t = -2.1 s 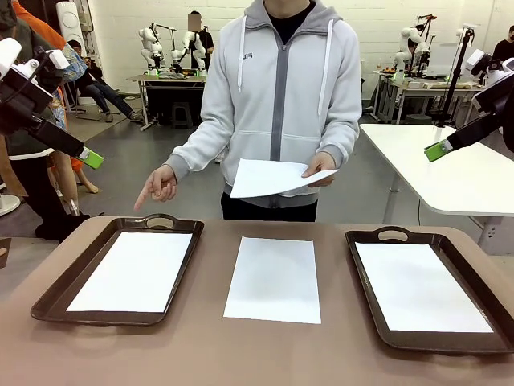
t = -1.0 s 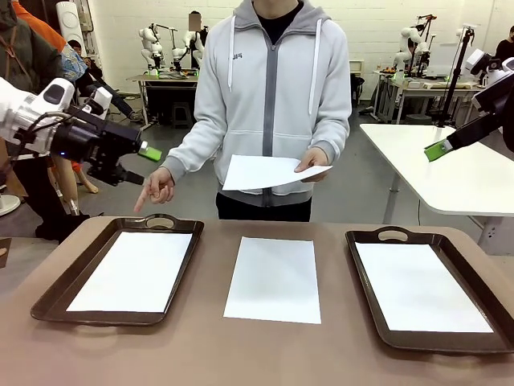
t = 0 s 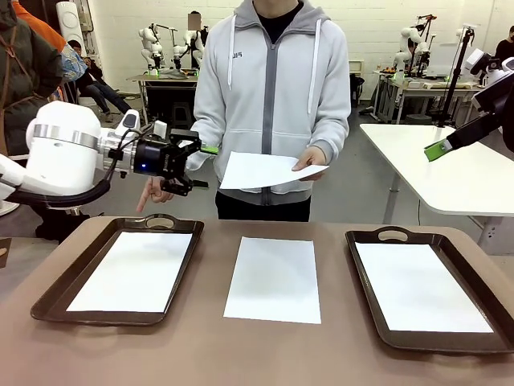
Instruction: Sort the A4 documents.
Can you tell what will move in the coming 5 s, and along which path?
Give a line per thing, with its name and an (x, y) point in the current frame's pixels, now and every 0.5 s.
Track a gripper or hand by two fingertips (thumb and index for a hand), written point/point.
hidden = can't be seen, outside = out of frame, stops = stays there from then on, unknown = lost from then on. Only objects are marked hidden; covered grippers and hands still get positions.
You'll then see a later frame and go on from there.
white A4 sheet: (267, 171) (267, 172) (267, 173) (267, 173) (267, 173) (268, 175) (269, 179) (270, 184) (271, 185) (265, 192) (230, 207)
hand on the right: (292, 169)/(300, 178) (292, 170)/(300, 178) (292, 171)/(300, 179) (292, 171)/(301, 178) (292, 171)/(301, 177) (294, 171)/(303, 177) (301, 172)/(306, 178) (308, 173)/(310, 179) (309, 173)/(311, 179) (306, 183)/(306, 188) (307, 200)/(308, 204)
robot's left gripper: (221, 154)/(212, 186) (245, 159)/(237, 191) (253, 157)/(247, 184) (249, 166)/(247, 175) (247, 170)/(247, 171) (248, 170)/(248, 171) (248, 170)/(248, 171) (248, 170)/(248, 171) (248, 170)/(248, 171) (248, 170)/(248, 171) (227, 177)/(227, 177)

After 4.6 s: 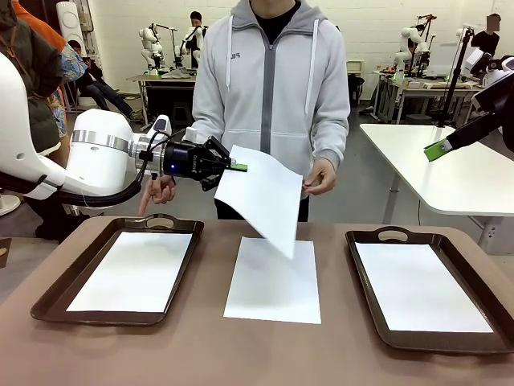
white A4 sheet: (263, 194) (221, 210) (181, 227) (160, 242) (147, 254) (141, 265) (139, 266) (138, 267) stops
hand on the left: (158, 198)/(141, 216) (160, 197)/(141, 214) (161, 196)/(142, 213) (159, 196)/(141, 211) (158, 194)/(141, 210) (160, 194)/(142, 211) (160, 194)/(142, 212) (160, 195)/(142, 212) (160, 195)/(142, 212) (202, 201)/(191, 209) (214, 212)/(208, 216)
hand on the right: (305, 185)/(304, 190) (307, 204)/(309, 208) (308, 219)/(312, 223) stops
robot's left gripper: (248, 171)/(248, 171) (216, 182)/(216, 182) (177, 200)/(177, 201) (159, 222)/(159, 222) (134, 231)/(133, 231) (131, 246)/(131, 246) (126, 243)/(126, 243) (124, 244)/(121, 246) (124, 241)/(108, 248) (118, 236)/(90, 246) (116, 236)/(85, 248)

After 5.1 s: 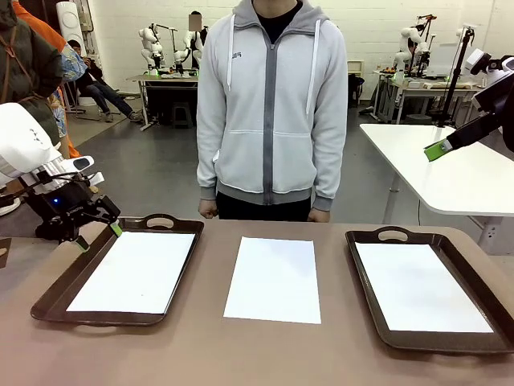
hand on the left: (215, 214)/(210, 218) (215, 215)/(210, 219) (215, 216)/(210, 220) (214, 216)/(210, 220) (215, 216)/(210, 220) (215, 216)/(210, 220) (215, 216)/(210, 220) (215, 216)/(210, 220) (214, 216)/(209, 220) (221, 205)/(218, 211) (233, 212)/(229, 219)
robot's left gripper: (119, 237)/(88, 249) (118, 237)/(87, 249) (118, 237)/(87, 249) (118, 237)/(87, 249) (141, 188)/(111, 195) (128, 158)/(105, 163) (138, 147)/(127, 145) (130, 147)/(120, 143) stops

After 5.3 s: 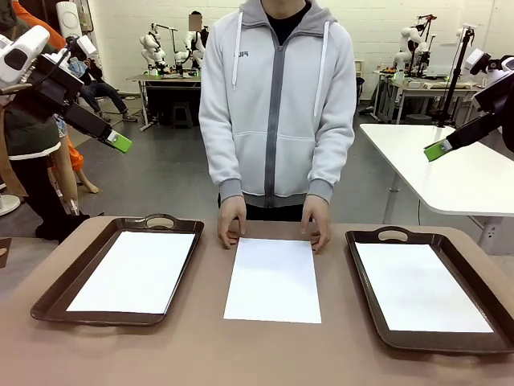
white A4 sheet: (274, 280) (276, 245) (279, 210) (279, 193) (276, 186) (274, 182) (273, 179) (273, 175) (273, 170) (270, 168) (268, 166)
hand on the left: (243, 232)/(236, 242) (245, 212)/(238, 220) (247, 192)/(239, 198) (248, 180)/(241, 186) (247, 175)/(239, 182) (246, 172)/(237, 179) (226, 178)/(212, 186) (192, 189)/(172, 198) (157, 199)/(131, 211) (156, 197)/(130, 208) (154, 194)/(130, 206)
hand on the right: (304, 232)/(312, 242) (304, 214)/(313, 221) (304, 195)/(314, 200) (303, 185)/(314, 189) (302, 181)/(313, 186) (302, 178)/(311, 184) (304, 176)/(310, 183) (306, 174)/(309, 180) (309, 172)/(308, 178) (305, 169)/(303, 174) (301, 165)/(298, 171)

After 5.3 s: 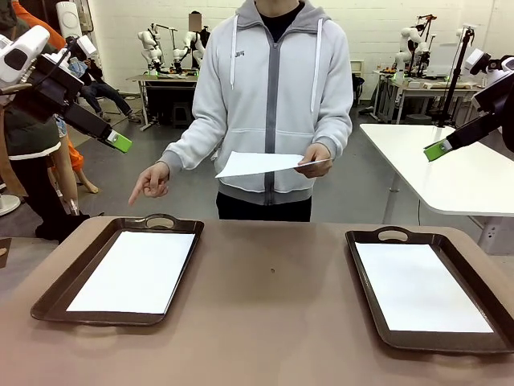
hand on the left: (153, 192)/(129, 204) (153, 193)/(130, 205) (157, 194)/(133, 206) (158, 194)/(135, 207) (159, 195)/(136, 208) stops
hand on the right: (299, 163)/(296, 169) (299, 163)/(297, 170) (300, 164)/(299, 171) (301, 165)/(302, 172) (302, 165)/(305, 173) (303, 166)/(308, 175) (303, 165)/(307, 174) (302, 166)/(307, 175) (303, 165)/(308, 175) stops
robot's left gripper: (128, 148)/(119, 144) (131, 144)/(119, 144) (168, 145)/(152, 160) (202, 152)/(189, 177) (223, 151)/(214, 181) (234, 149)/(228, 182) (245, 151)/(241, 185) (248, 151)/(245, 180) (250, 158)/(249, 171) (250, 165)/(250, 166) (250, 166)/(250, 167)

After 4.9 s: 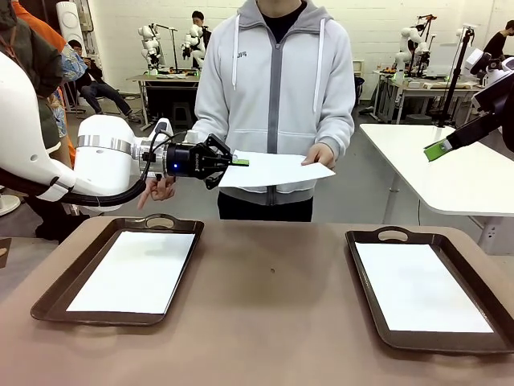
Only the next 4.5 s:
white A4 sheet: (272, 170) (271, 182) (271, 189) (271, 188) (271, 189) (270, 190) (269, 193) (266, 194) (247, 200) (207, 202)
hand on the right: (302, 163)/(310, 171) (308, 167)/(312, 173) (312, 170)/(314, 175) (313, 170)/(315, 175) (313, 170)/(316, 176) (313, 170)/(316, 176) (313, 173)/(315, 178) (311, 178)/(311, 182) (301, 200)/(307, 203) (312, 215)/(316, 217)
robot's left gripper: (250, 166)/(250, 166) (250, 166)/(250, 167) (250, 167)/(250, 167) (250, 167)/(250, 167) (250, 167)/(250, 167) (250, 167)/(250, 167) (250, 167)/(250, 167) (250, 167)/(250, 167) (246, 174)/(246, 175) (200, 173)/(200, 173)

